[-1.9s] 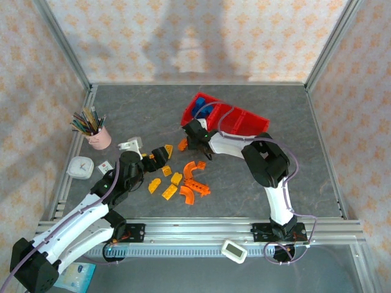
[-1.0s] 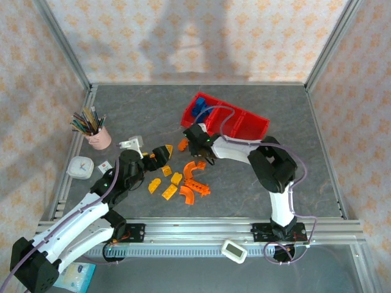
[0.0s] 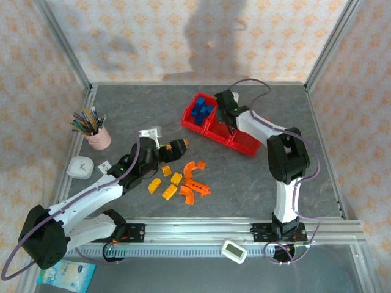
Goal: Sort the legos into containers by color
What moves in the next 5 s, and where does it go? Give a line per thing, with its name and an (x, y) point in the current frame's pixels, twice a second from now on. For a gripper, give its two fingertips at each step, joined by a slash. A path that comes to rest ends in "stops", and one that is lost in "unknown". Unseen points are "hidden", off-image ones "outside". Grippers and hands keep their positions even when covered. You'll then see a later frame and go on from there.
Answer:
short orange brick: (183, 145) (183, 145) (183, 145) hidden hidden hidden hidden hidden hidden hidden (223, 119)
robot's left gripper: (166, 146)/(183, 142) (168, 142)/(185, 139) (157, 144)/(175, 140) (149, 148)/(168, 143) (145, 150)/(165, 145) (145, 150)/(165, 146) (146, 151)/(166, 146) (157, 150)/(175, 146) (166, 145)/(184, 141) (167, 143)/(185, 139) (160, 143)/(178, 139)
robot's right gripper: (222, 114)/(229, 115) (218, 113)/(228, 114) (196, 134)/(210, 134) (178, 144)/(193, 145) (178, 143)/(191, 144) (186, 144)/(192, 144) (190, 143)/(194, 142) (207, 124)/(212, 124) (221, 118)/(225, 119) (219, 113)/(228, 116) (204, 126)/(217, 127)

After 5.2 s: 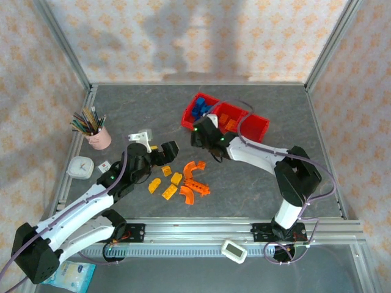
orange curved piece: (189, 169) (189, 169) hidden hidden hidden hidden (168, 156) (168, 157) (166, 158) (167, 158) (176, 156)
yellow rectangular brick: hidden (168, 151) (168, 151) (168, 151) (168, 151) (164, 149) (159, 147) (158, 147) (156, 147) stops
robot's left gripper: (157, 147)/(175, 143) (149, 153)/(167, 148) (146, 156)/(164, 151) (145, 157)/(163, 151) (144, 156)/(162, 150) (144, 156)/(162, 150) (147, 157)/(166, 152) (141, 156)/(160, 150) (132, 159)/(152, 152) stops
robot's right gripper: (196, 137)/(210, 137) (182, 158)/(198, 157) (182, 166)/(198, 166) (184, 169)/(196, 169) (182, 166)/(189, 167) (184, 162)/(190, 163) (194, 144)/(200, 145) (171, 150)/(183, 150) (166, 152)/(179, 151) (167, 152)/(177, 151) (176, 150)/(182, 150)

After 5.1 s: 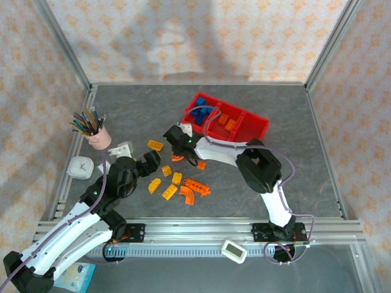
orange curved piece: (178, 155) hidden hidden hidden hidden hidden (221, 130) (221, 130) hidden (221, 130) (221, 130)
robot's left gripper: (135, 159)/(155, 153) (151, 155)/(170, 150) (159, 147)/(178, 144) (155, 146)/(174, 143) (148, 153)/(166, 149) (146, 157)/(164, 152) (146, 157)/(164, 152) (147, 158)/(165, 153) (153, 154)/(172, 149) (162, 145)/(181, 141) (162, 143)/(180, 139)
robot's right gripper: (180, 147)/(186, 147) (213, 118)/(219, 120) (223, 111)/(232, 113) (209, 124)/(221, 125) (193, 155)/(209, 155) (194, 161)/(208, 162) (199, 162)/(207, 163) (200, 161)/(206, 161) (212, 137)/(217, 138) (222, 112)/(230, 114) (214, 118)/(226, 120)

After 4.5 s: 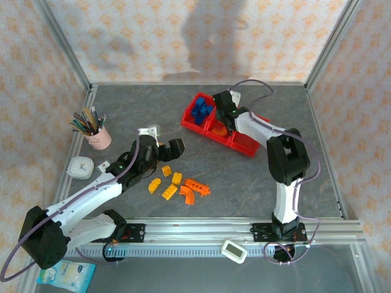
long orange chassis piece: (197, 187) (197, 187) (197, 187) (197, 187) (197, 187) (196, 185) (197, 182) (203, 173) (214, 149) (225, 124) (225, 125)
robot's left gripper: (162, 145)/(181, 142) (162, 143)/(180, 139) (154, 151)/(172, 147) (150, 157)/(167, 152) (149, 159)/(167, 153) (148, 159)/(166, 153) (148, 159)/(166, 153) (150, 159)/(168, 153) (165, 148)/(183, 143) (171, 141)/(189, 137) (169, 138)/(187, 134)
robot's right gripper: (222, 112)/(230, 114) (214, 117)/(226, 119) (197, 148)/(212, 146) (194, 182)/(208, 175) (197, 192)/(210, 183) (195, 189)/(207, 181) (195, 183)/(203, 178) (198, 173)/(204, 170) (213, 127)/(219, 127) (222, 115)/(228, 116) (214, 117)/(225, 118)

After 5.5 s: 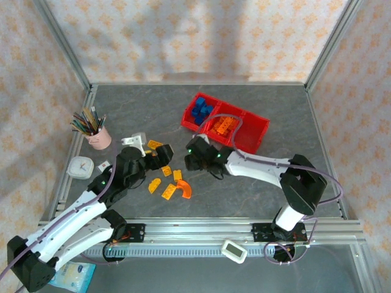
orange curved piece: (185, 189) hidden hidden hidden hidden hidden hidden (226, 119) stops
robot's left gripper: (151, 151)/(169, 147) (142, 159)/(160, 152) (140, 160)/(159, 153) (140, 160)/(159, 154) (149, 155)/(168, 150) (158, 144)/(177, 139) (157, 142)/(175, 136) (144, 150)/(162, 143) (127, 162)/(144, 152) (123, 164)/(140, 153) (124, 164)/(141, 153)
robot's right gripper: (190, 161)/(205, 157) (178, 188)/(194, 182) (182, 190)/(194, 186) (187, 188)/(194, 185) (208, 154)/(216, 154) (223, 115)/(231, 116) (214, 115)/(228, 116) (183, 148)/(198, 144) (163, 166)/(179, 158) (159, 168)/(171, 161) (164, 169)/(169, 165)

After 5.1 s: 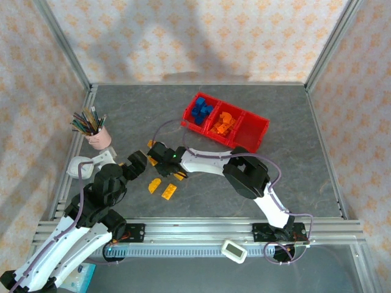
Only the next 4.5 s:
robot's left gripper: (124, 164)/(141, 153) (134, 158)/(152, 149) (161, 147)/(178, 142) (175, 144)/(192, 141) (168, 140)/(186, 138) (147, 150)/(165, 145) (137, 157)/(156, 150) (137, 158)/(155, 150) (140, 158)/(159, 151) (164, 154)/(182, 150)
robot's right gripper: (163, 169)/(169, 165) (177, 149)/(183, 147) (235, 130)/(241, 132) (251, 126)/(260, 129) (228, 124)/(242, 126) (187, 158)/(203, 153) (177, 182)/(192, 172) (176, 172)/(185, 167) (185, 160)/(191, 158) (230, 127)/(237, 128)

